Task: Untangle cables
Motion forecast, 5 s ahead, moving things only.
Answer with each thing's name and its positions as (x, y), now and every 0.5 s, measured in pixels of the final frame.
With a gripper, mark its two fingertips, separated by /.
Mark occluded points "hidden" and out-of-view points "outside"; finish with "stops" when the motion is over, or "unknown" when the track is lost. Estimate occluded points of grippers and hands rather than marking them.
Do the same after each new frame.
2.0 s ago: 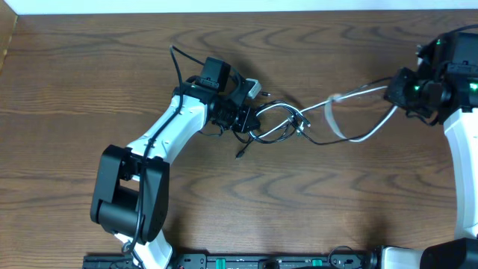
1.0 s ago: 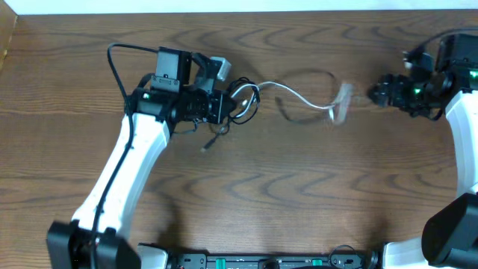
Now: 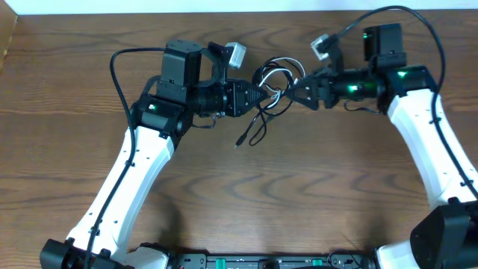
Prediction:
white cable: (280, 78) (283, 84) (286, 89) (287, 96) (278, 105) stops
long black cable: (265, 101) (270, 101) (276, 101) (275, 105) (251, 126) (246, 131) (246, 131) (255, 133) (261, 134) (261, 134) (264, 131)
thin black cable: (267, 97) (275, 100) (283, 104) (288, 107) (277, 113) stops
robot's left gripper: (266, 93)/(267, 93) (269, 85)/(270, 86) (259, 83)/(260, 83) (245, 79)/(246, 79) (231, 101)/(234, 101) (242, 132)/(245, 132) (220, 121)/(229, 119) (274, 127)/(284, 128) (274, 144)/(290, 149) (239, 120)/(263, 122) (250, 118)/(251, 118)
robot's right gripper: (285, 92)/(298, 86) (282, 88)/(299, 91) (305, 96)/(318, 100) (364, 108)/(368, 109) (319, 101)/(332, 101) (307, 98)/(325, 98) stops

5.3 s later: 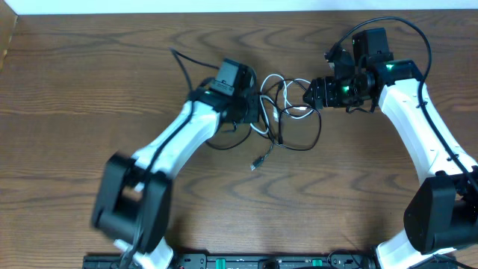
white cable: (278, 103) (250, 102) (252, 112) (261, 117) (258, 117) (241, 117) (230, 117) (228, 116) (227, 114) (227, 111) (226, 108)
long black cable: (265, 129) (255, 123) (256, 132) (262, 138) (262, 141) (252, 137) (243, 135) (239, 138) (237, 137) (239, 132) (238, 129)
thin black cable: (279, 114) (250, 116) (246, 127) (252, 131) (251, 134) (239, 132) (230, 131) (226, 131) (224, 130) (226, 127) (226, 124)
robot's left gripper: (256, 110)/(258, 110) (255, 95)/(257, 95) (254, 96)/(255, 96) (269, 112)/(270, 112) (264, 108)/(265, 108) (236, 95)/(237, 94) (231, 94)/(232, 93) (232, 95)/(233, 94) (233, 95)/(233, 94) (233, 85)/(233, 84) (232, 83)/(233, 82)
robot's right gripper: (304, 98)/(327, 97) (285, 89)/(298, 85) (265, 98)/(276, 88) (266, 82)/(270, 80) (277, 89)/(285, 86) (260, 117)/(266, 106) (242, 130)/(246, 110) (233, 136)/(236, 116) (231, 142)/(232, 123) (229, 146)/(228, 124) (222, 123)/(222, 123)

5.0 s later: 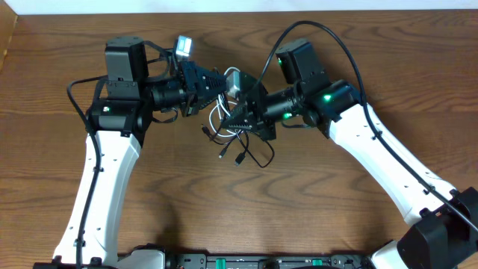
white cable: (226, 108) (222, 112) (255, 108) (274, 105) (286, 103) (289, 108) (286, 122) (279, 126) (273, 127) (269, 124) (272, 116)
long black cable: (238, 129) (235, 124) (260, 120) (273, 120) (281, 120) (282, 121) (277, 126) (269, 131) (270, 133) (263, 133) (249, 135)
thin black cable: (226, 124) (228, 123) (253, 118) (265, 117) (272, 117) (273, 119) (272, 128) (269, 137) (270, 142) (269, 142) (262, 144)
robot's left gripper: (232, 83)/(233, 82) (227, 85)/(233, 76) (212, 103)/(233, 89) (258, 102)/(278, 108) (279, 97)/(292, 105) (285, 101)/(286, 102) (274, 99)/(275, 100) (254, 105)/(255, 105) (253, 105)/(254, 104) (245, 111)/(246, 110) (219, 128)/(220, 128)
robot's right gripper: (222, 123)/(222, 123) (227, 107)/(227, 107) (262, 85)/(262, 85) (285, 72)/(285, 72) (283, 75)/(283, 75) (283, 75)/(283, 75) (284, 77)/(299, 82) (270, 98)/(285, 91) (252, 111)/(262, 102) (258, 104)/(258, 104) (298, 74)/(298, 74)

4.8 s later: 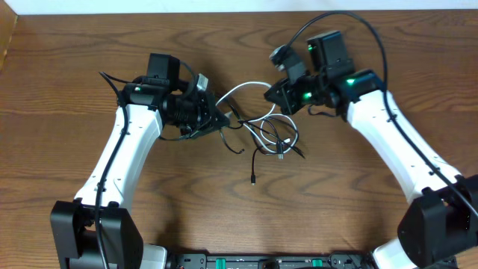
white cable: (265, 122) (282, 108) (218, 152) (222, 143) (226, 137) (228, 134) (239, 131) (258, 124) (277, 118) (291, 114) (285, 119)
long black cable: (254, 133) (243, 138) (223, 141) (229, 131) (231, 123) (232, 120) (238, 118) (249, 114) (259, 111) (265, 117) (261, 132)
thin black cable: (269, 143) (252, 145) (225, 136) (228, 129) (230, 125) (230, 123) (242, 121) (261, 117) (280, 114) (294, 116) (287, 134)
robot's left gripper: (228, 123)/(229, 123) (204, 129)/(205, 128) (181, 121)/(182, 121) (209, 76)/(210, 76) (225, 81)/(226, 82) (229, 83)/(230, 83) (226, 81)/(227, 81) (188, 81)/(189, 81) (182, 104)/(183, 104) (189, 113)/(190, 113) (212, 122)/(219, 122)
robot's right gripper: (268, 94)/(268, 94) (361, 58)/(361, 58) (420, 65)/(420, 65) (329, 71)/(345, 66) (265, 85)/(285, 74) (234, 106)/(249, 95) (240, 116)/(240, 116) (300, 110)/(300, 110) (332, 108)/(332, 108) (338, 102)/(341, 102) (309, 104)/(325, 101)

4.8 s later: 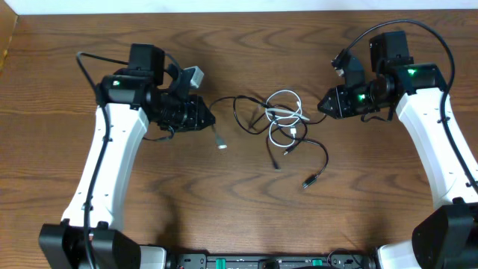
white cable: (285, 118) (286, 120) (285, 122) (281, 125) (278, 127) (270, 101) (278, 147) stops
long black cable: (265, 130) (254, 136) (250, 138) stops
thin black cable: (285, 130) (290, 141) (291, 146) stops
robot's left gripper: (210, 120)/(215, 120) (209, 123)/(223, 122) (208, 115)/(225, 112) (211, 116)/(227, 112) (211, 114)/(227, 110) (222, 110)/(236, 107) (219, 110)/(234, 108) (214, 112)/(230, 110) (181, 111)/(199, 106) (161, 116)/(179, 109) (136, 127)/(156, 116)
robot's right gripper: (318, 107)/(326, 106) (292, 99)/(314, 93) (274, 136)/(289, 126) (267, 142)/(272, 137) (257, 141)/(257, 141) (269, 64)/(269, 64) (373, 3)/(373, 3) (364, 51)/(379, 50) (300, 100)/(319, 95) (260, 142)/(287, 123) (244, 159)/(270, 136)

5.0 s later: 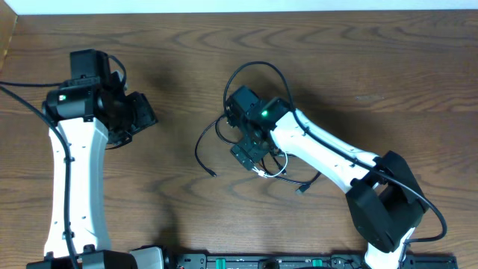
white cable: (277, 146) (278, 147) (280, 148) (284, 137) (295, 83) (373, 36) (438, 13) (458, 43) (444, 49) stops
robot's left gripper: (136, 127)/(156, 116) (135, 129)/(155, 118) (135, 129)/(155, 118) (135, 129)/(155, 118) (135, 129)/(155, 118) (135, 129)/(155, 118) (135, 129)/(155, 118) (135, 129)/(155, 118) (135, 127)/(156, 116) (193, 109)/(214, 103) (254, 107)/(278, 104)
robot's right gripper: (244, 159)/(270, 136) (262, 151)/(285, 136) (265, 148)/(283, 138) (272, 144)/(272, 144) (286, 96)/(286, 96) outside outside (472, 5)/(472, 5) (430, 28)/(462, 43) (391, 35)/(422, 50) (365, 44)/(397, 54)

